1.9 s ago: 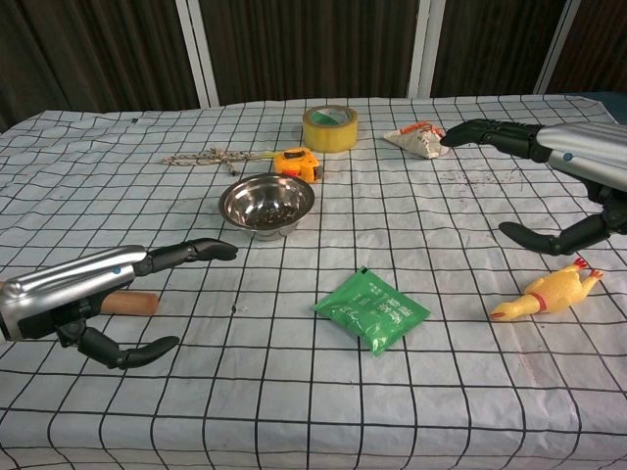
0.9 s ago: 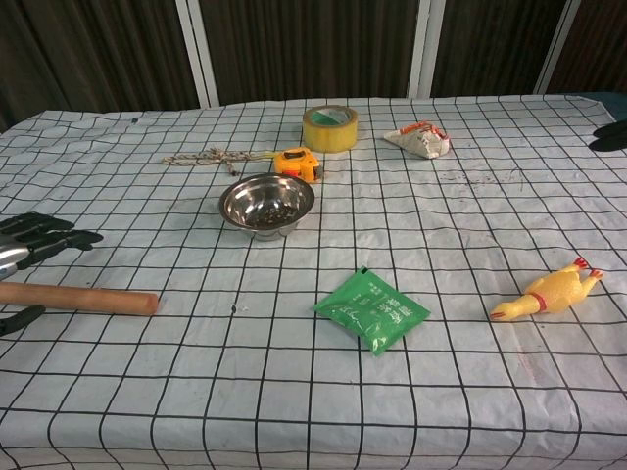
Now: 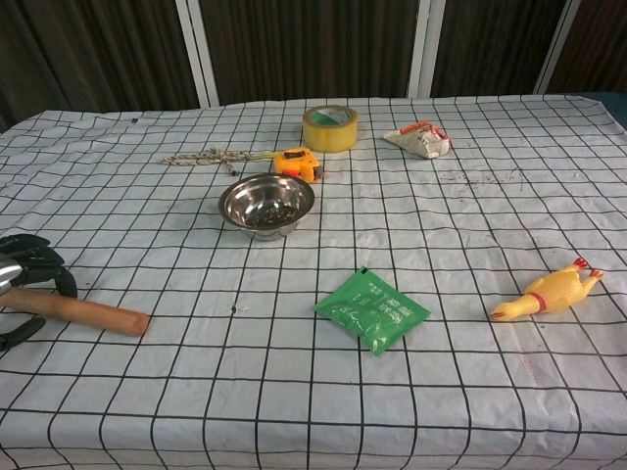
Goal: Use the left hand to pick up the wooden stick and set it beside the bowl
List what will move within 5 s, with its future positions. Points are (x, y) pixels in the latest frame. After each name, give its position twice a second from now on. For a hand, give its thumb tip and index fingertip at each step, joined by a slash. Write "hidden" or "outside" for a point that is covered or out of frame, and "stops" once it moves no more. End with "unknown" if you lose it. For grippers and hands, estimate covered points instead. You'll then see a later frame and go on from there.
wooden stick: (64, 307) (67, 286) (61, 236) (23, 191) (6, 215) (0, 238) (0, 252) (0, 264) (0, 252) (0, 239) (0, 232)
left robot hand: (44, 319)/(72, 297) (57, 299)/(78, 276) (53, 252)/(70, 229) (22, 205)/(47, 201) (6, 219)/(22, 206) (0, 233)/(6, 215) outside outside (0, 215)/(31, 164) (22, 183)/(41, 191) (27, 163)/(35, 200)

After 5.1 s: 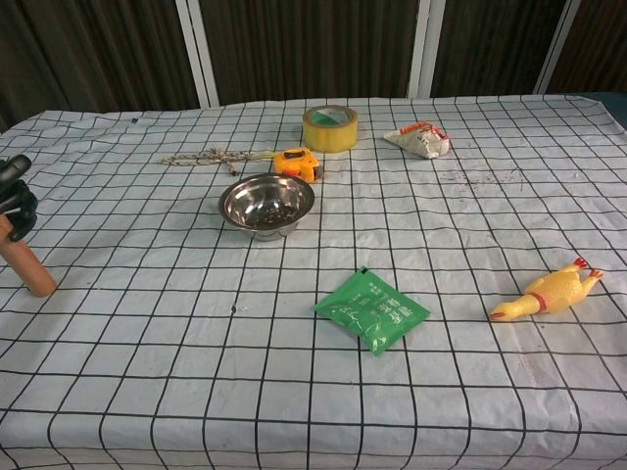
wooden stick: (0, 231) (0, 225) (76, 135) (229, 73) (262, 116) (262, 140) (256, 113) (262, 134) (262, 118) (167, 49) (96, 196)
left robot hand: (27, 160)/(33, 201) (5, 155)/(20, 181) (82, 103)/(102, 96) (257, 57)/(265, 44) (293, 115)/(297, 101) (291, 143)/(296, 130) (286, 111)/(290, 97) (291, 135)/(295, 119) (292, 117)/(296, 103) (201, 66)/(209, 47) (125, 226)/(137, 208)

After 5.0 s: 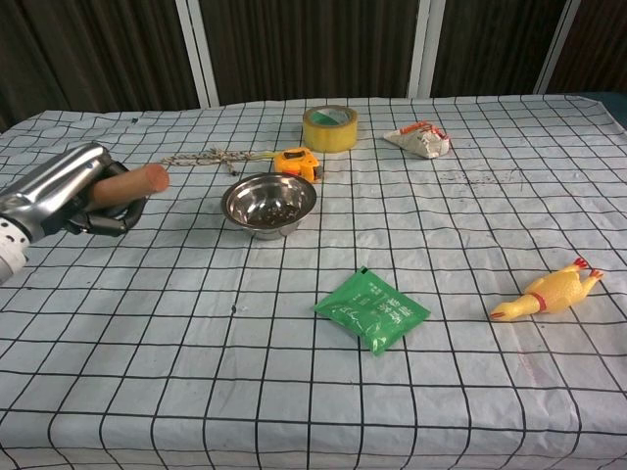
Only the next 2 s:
wooden stick: (96, 196) (137, 239) (157, 257) (192, 233) (207, 224)
left robot hand: (125, 226)/(137, 208) (163, 269)/(173, 250) (186, 271)/(197, 211) (138, 259)/(161, 174) outside

